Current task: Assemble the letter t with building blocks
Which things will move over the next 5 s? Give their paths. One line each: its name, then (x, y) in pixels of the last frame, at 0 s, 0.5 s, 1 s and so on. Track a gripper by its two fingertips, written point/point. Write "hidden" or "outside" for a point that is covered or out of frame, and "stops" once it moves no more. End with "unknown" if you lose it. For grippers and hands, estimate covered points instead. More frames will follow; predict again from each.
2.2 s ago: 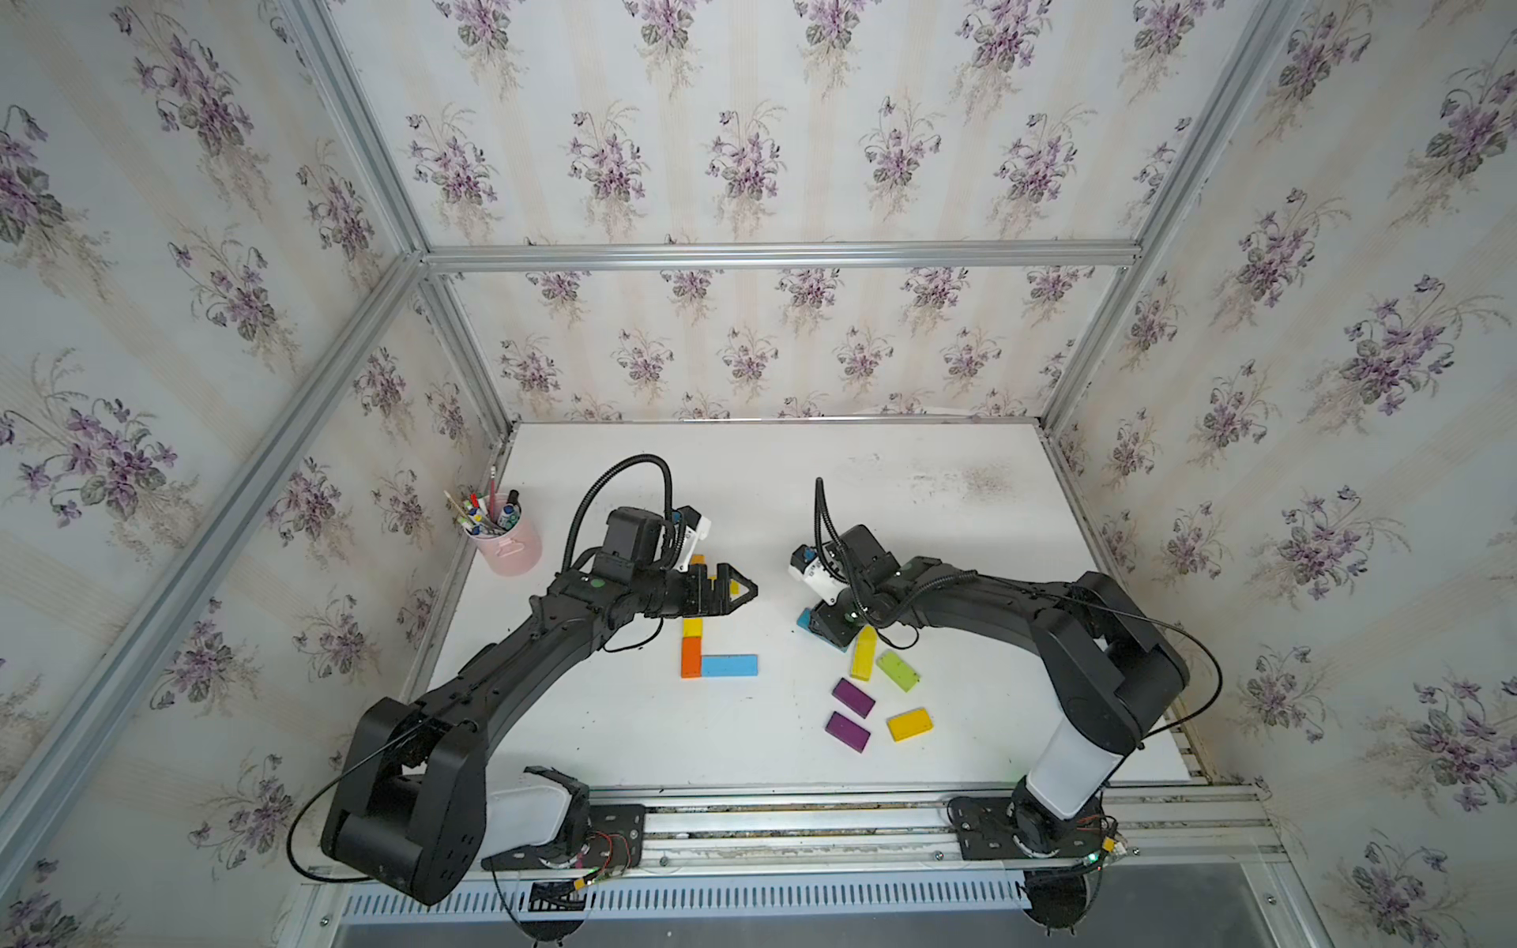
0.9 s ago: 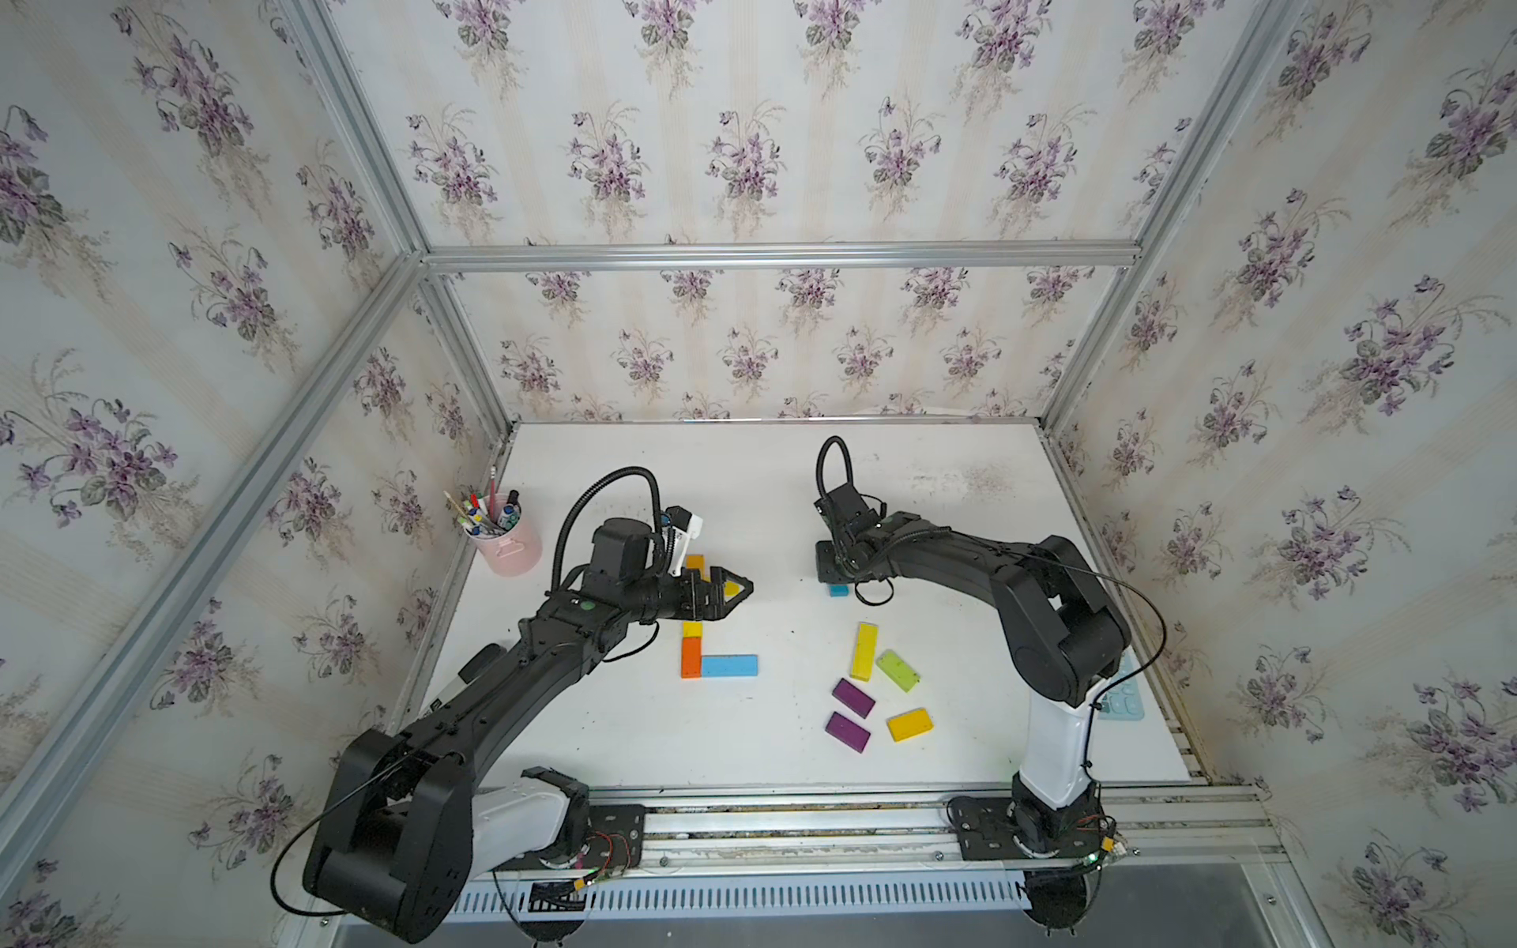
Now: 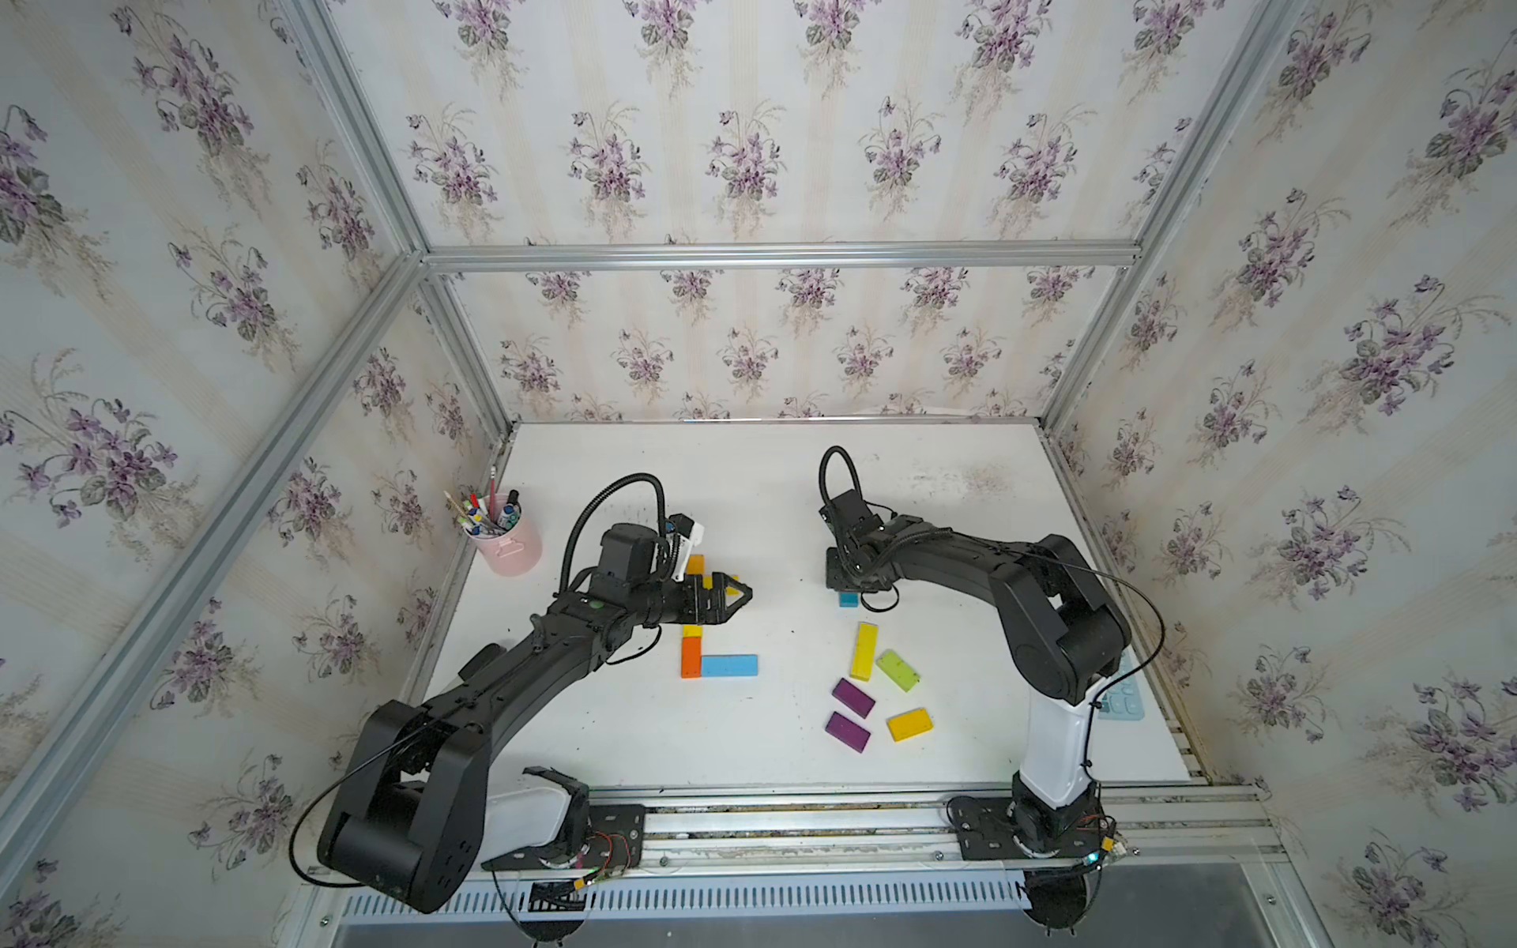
robot's left gripper: (710, 594)/(751, 594) (710, 596)/(751, 597) (711, 598)/(751, 599) (711, 598)/(751, 600) (717, 601)/(756, 603) (730, 590)/(770, 610) (795, 636)/(803, 692) (812, 704)/(795, 751) (835, 705)/(820, 747) (844, 703)/(831, 743) (837, 721)/(832, 738)
robot's right gripper: (840, 577)/(855, 578) (837, 576)/(859, 577) (840, 574)/(858, 575) (836, 574)/(860, 575) (829, 571)/(868, 573) (821, 551)/(876, 549) (864, 598)/(915, 596) (885, 617)/(931, 613) stops

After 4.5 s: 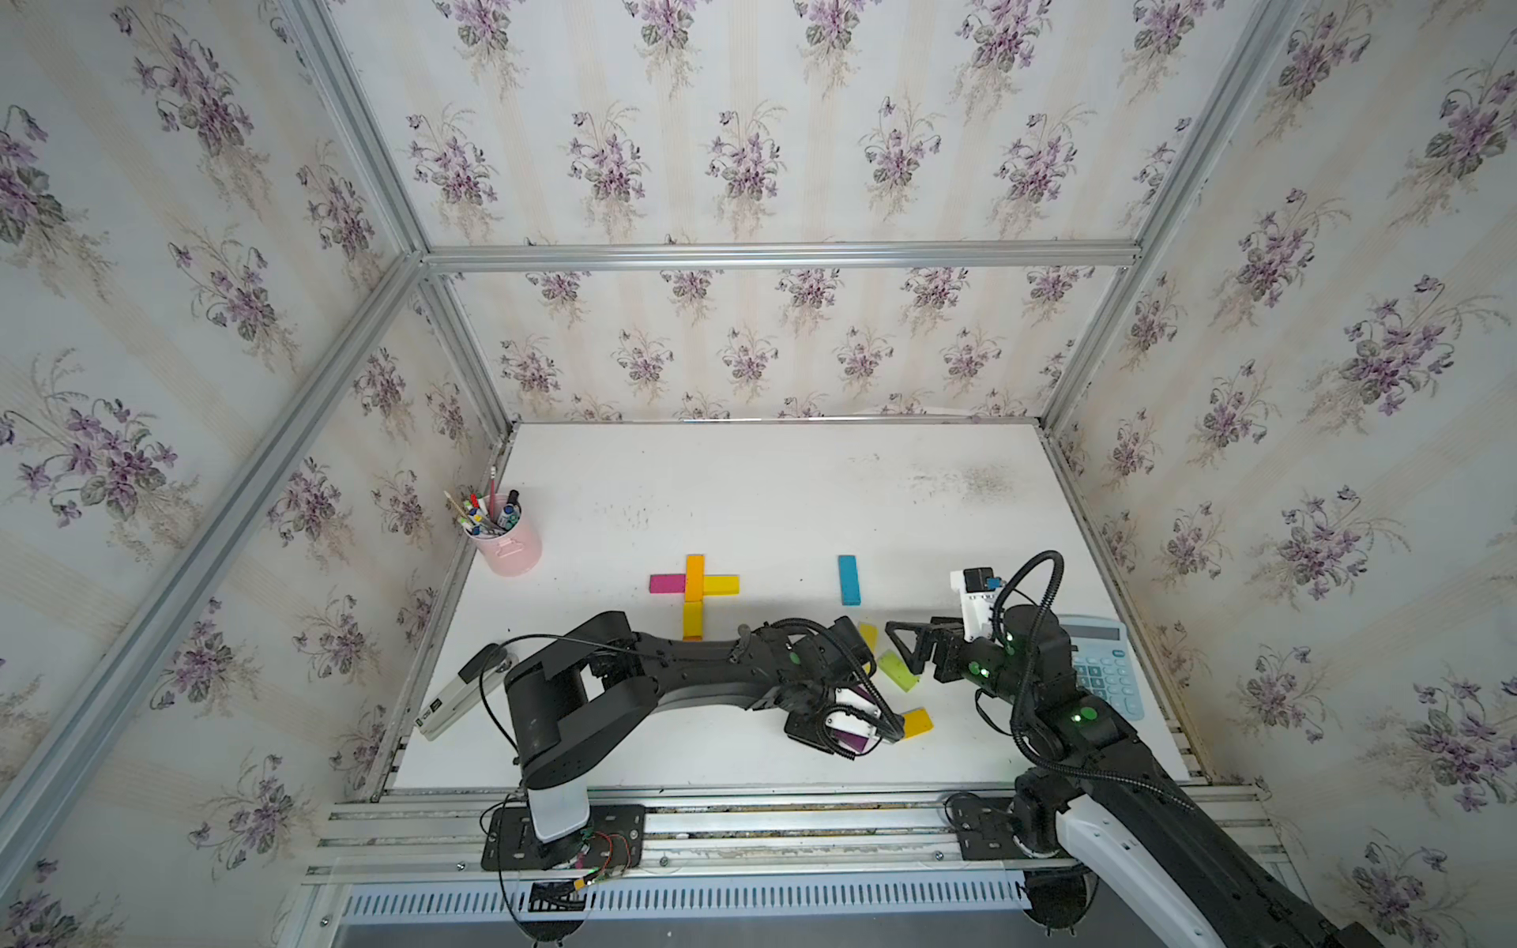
purple block: (849, 737) (829, 714) (811, 689) (811, 640) (811, 592) (811, 579) stops
robot's left gripper: (845, 703)/(832, 743) (834, 722)/(828, 740) (799, 668)/(796, 687) (792, 592)/(794, 608) (801, 570)/(804, 584) (800, 575)/(802, 589) (806, 571)/(807, 585) stops
robot's right gripper: (889, 626)/(931, 621) (888, 625)/(930, 621) (873, 615)/(914, 604) (853, 612)/(885, 577) (843, 625)/(871, 584) (849, 622)/(882, 585) stops

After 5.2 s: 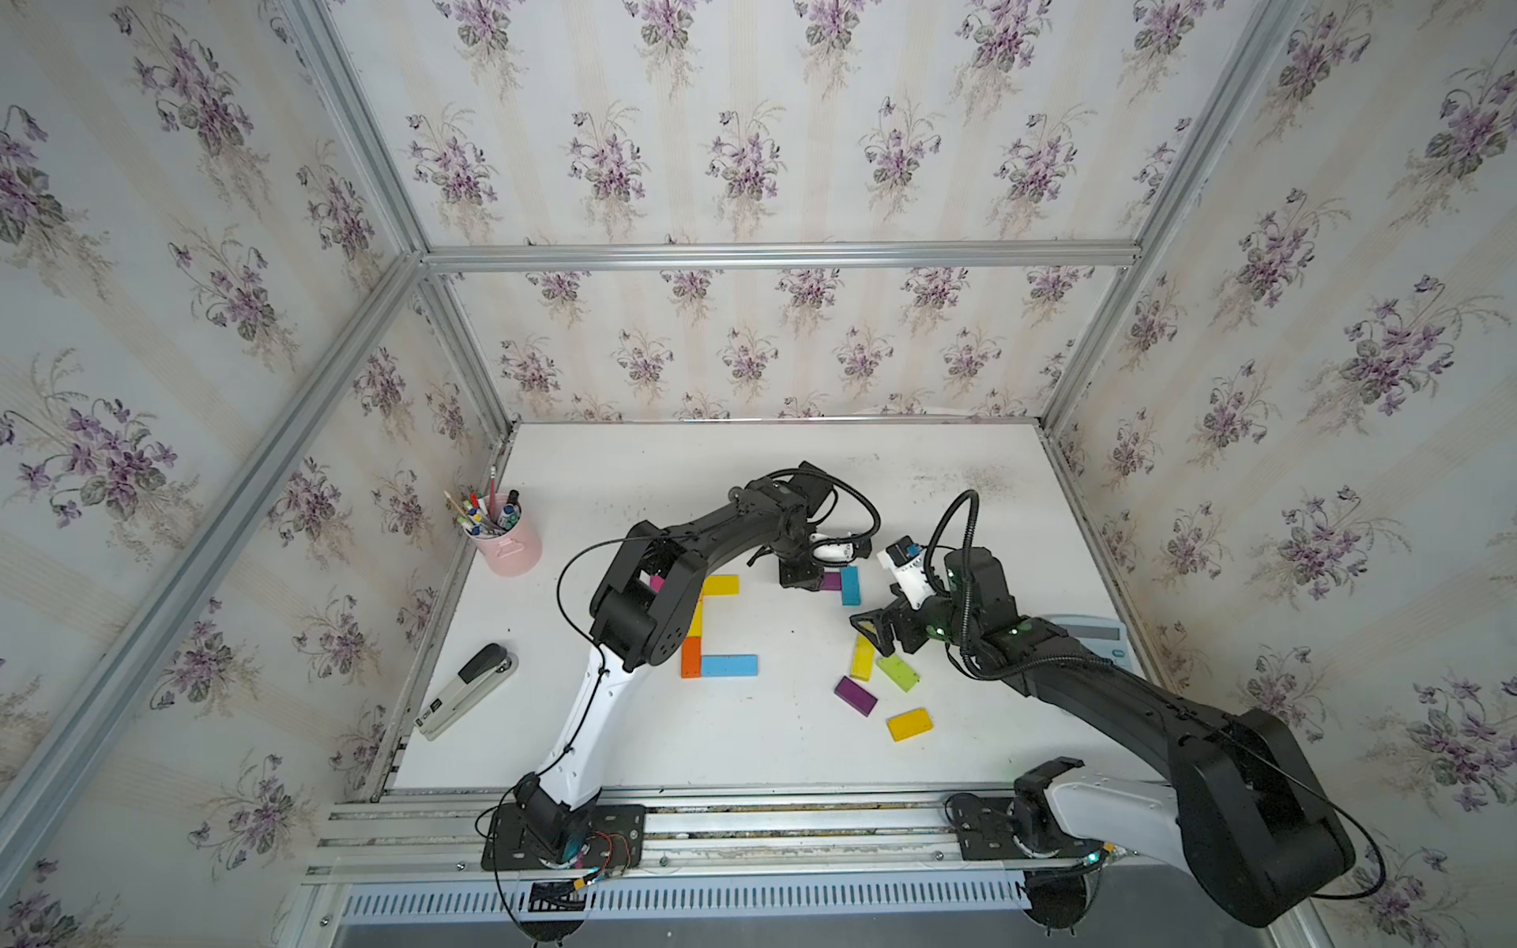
robot's left gripper: (817, 574)/(818, 589) (817, 573)/(818, 591) (817, 571)/(819, 594) (819, 558)/(822, 584) (782, 571)/(806, 624) (763, 610)/(799, 653) (756, 628)/(790, 674) (735, 607)/(775, 653) stops
robot's right gripper: (852, 619)/(890, 590) (852, 620)/(889, 591) (851, 621)/(888, 592) (853, 620)/(891, 591) (840, 616)/(879, 585) (854, 579)/(898, 535) (862, 676)/(881, 630) (833, 676)/(847, 649) (828, 690)/(851, 664) (828, 694)/(856, 674) (845, 706)/(873, 689)

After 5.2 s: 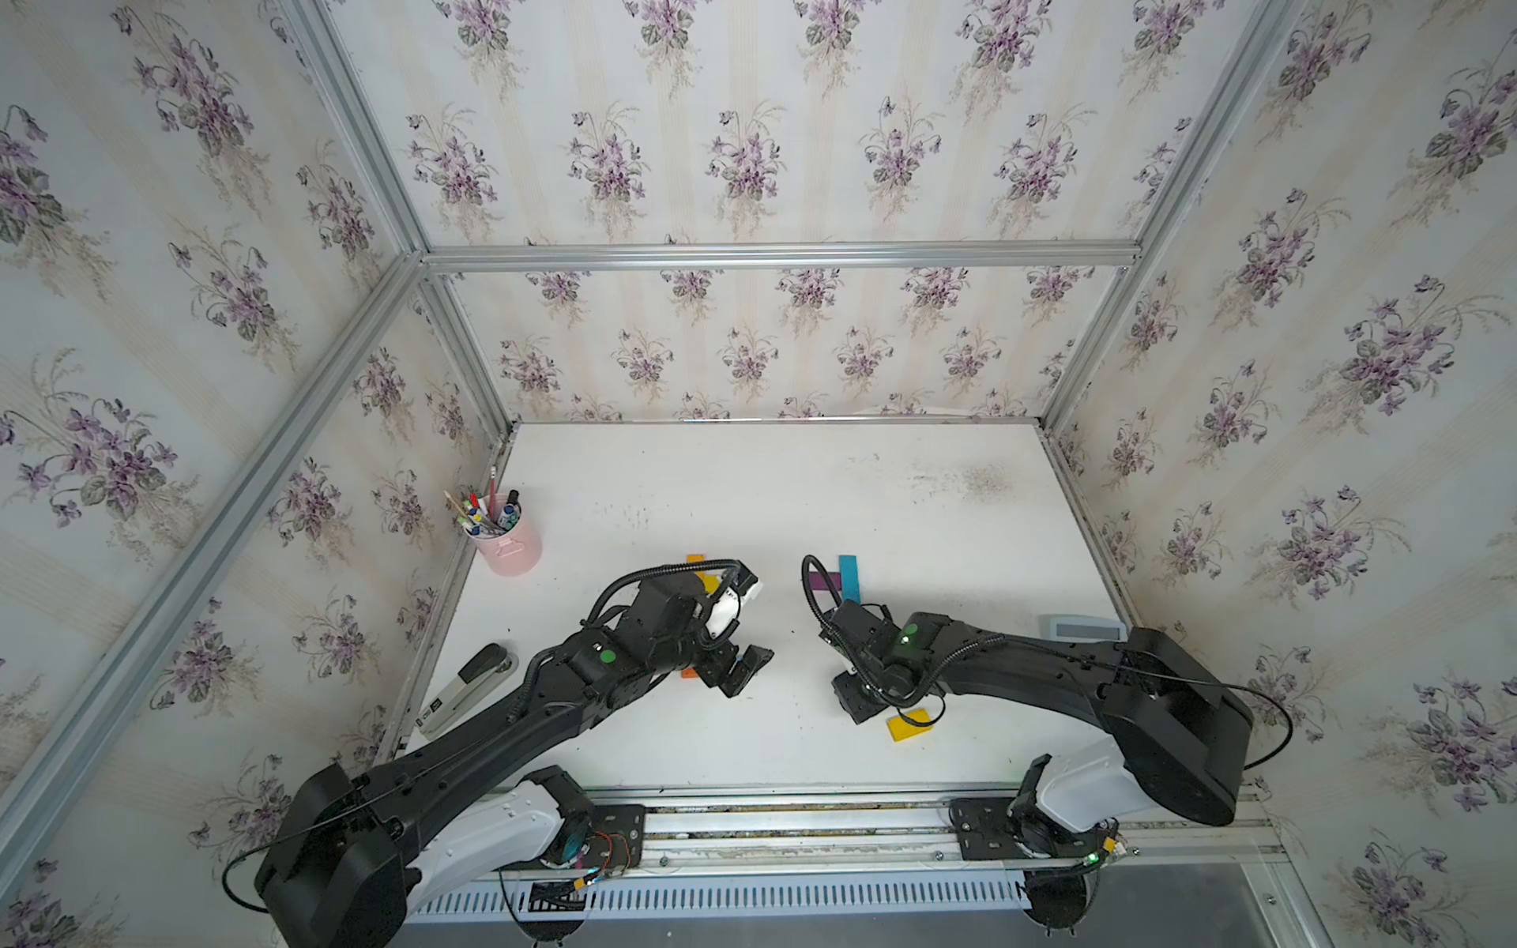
robot's left gripper: (730, 610)/(771, 656) (730, 610)/(772, 654) (728, 593)/(774, 633) (707, 580)/(758, 613) (710, 579)/(758, 606) (727, 566)/(770, 587) (729, 562)/(770, 580) (730, 566)/(769, 587) (738, 575)/(773, 599) stops
robot's right gripper: (844, 704)/(867, 690) (841, 700)/(855, 692) (831, 694)/(844, 685) (831, 642)/(844, 633) (860, 596)/(873, 587) (887, 573)/(898, 560) (894, 573)/(901, 559) (894, 581)/(899, 567) (884, 580)/(887, 566) (884, 588)/(885, 573) (873, 590)/(874, 575)

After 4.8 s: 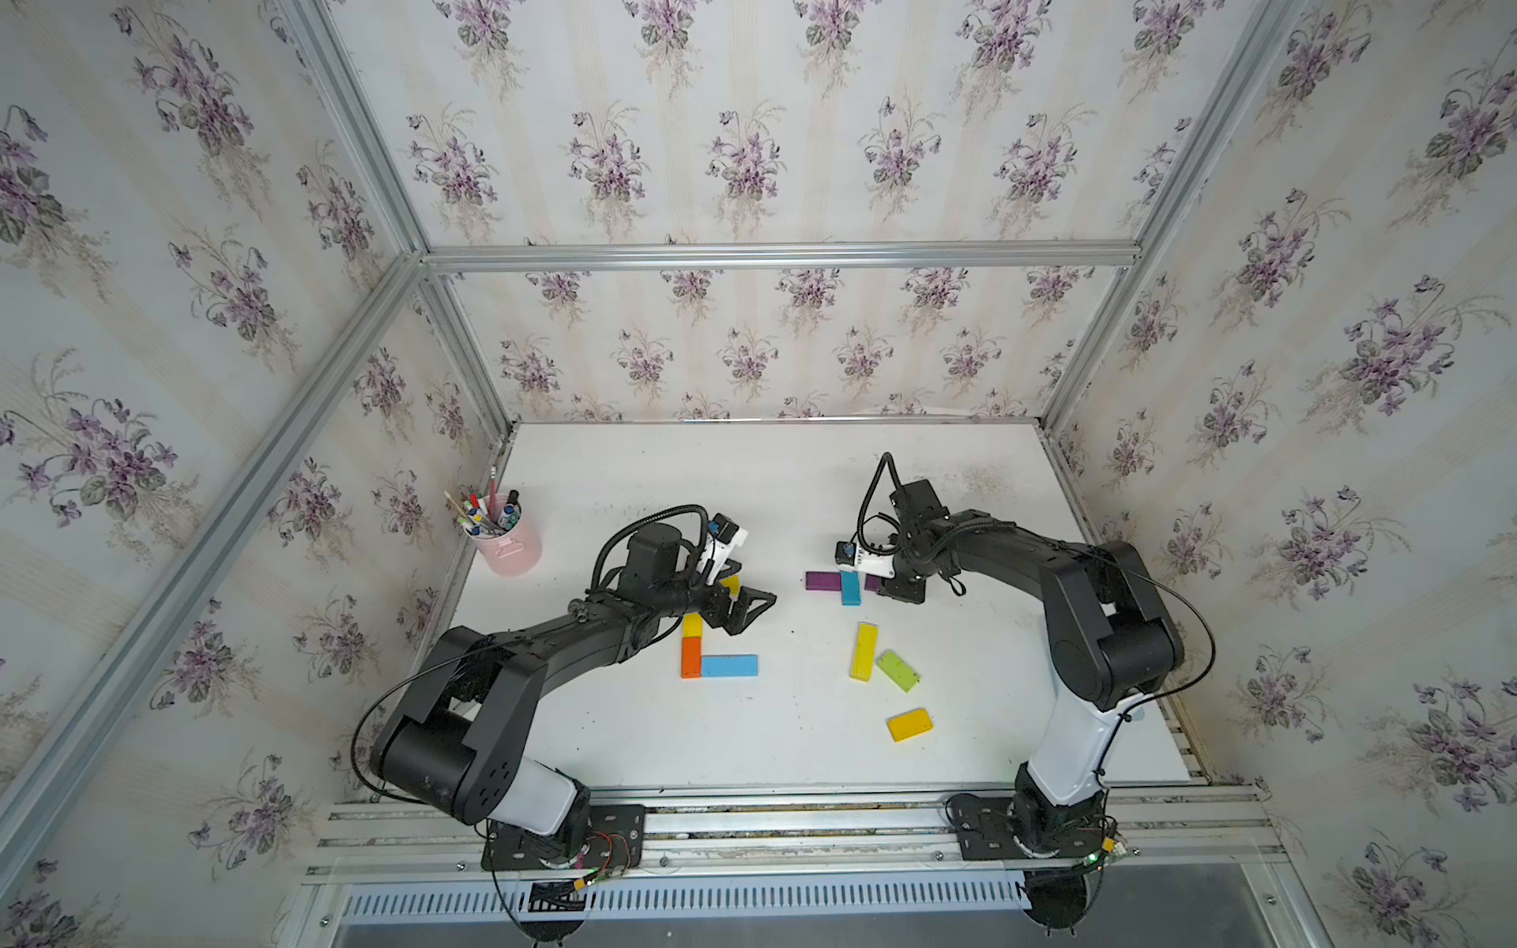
robot's left gripper: (741, 568)/(774, 600) (741, 566)/(774, 597) (740, 566)/(774, 598) (741, 565)/(775, 596) (741, 565)/(776, 595) (744, 565)/(778, 594) (773, 585)/(802, 628) stops
robot's right gripper: (879, 592)/(881, 577) (871, 593)/(872, 573) (873, 595)/(874, 570) (873, 595)/(873, 575) (873, 595)/(873, 568) (881, 587)/(890, 553) (885, 572)/(911, 564) (908, 589)/(917, 590) (897, 581)/(902, 582) stops

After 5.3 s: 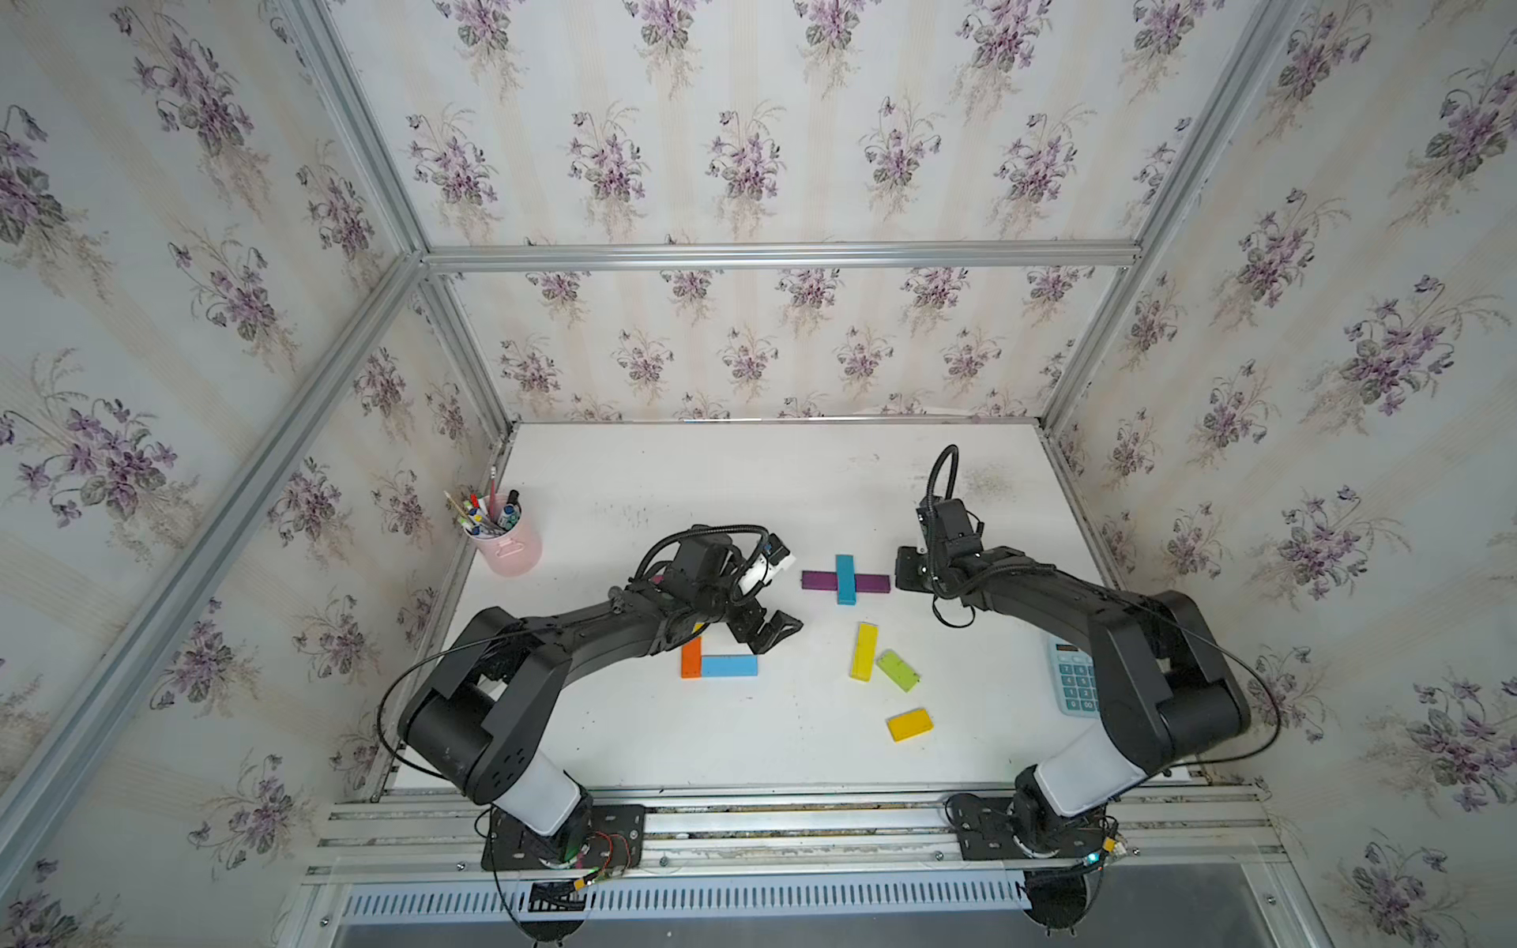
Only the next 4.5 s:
long yellow block: (863, 652) (863, 652) (863, 652) (863, 652) (863, 654) (827, 662) stops
robot's left gripper: (771, 583)/(800, 626) (772, 581)/(802, 623) (764, 576)/(796, 620) (760, 576)/(793, 620) (759, 577)/(792, 620) (734, 562)/(773, 602) (724, 560)/(767, 595) (749, 574)/(783, 614) (771, 582)/(796, 629) (771, 580)/(797, 628)
robot's right gripper: (902, 568)/(912, 569) (877, 622)/(897, 620) (854, 643)/(881, 644) (850, 638)/(876, 640) (854, 644)/(872, 645) (818, 661)/(833, 660) (800, 654)/(839, 651) (855, 653)/(913, 645) (880, 671)/(921, 665) (887, 674)/(918, 670)

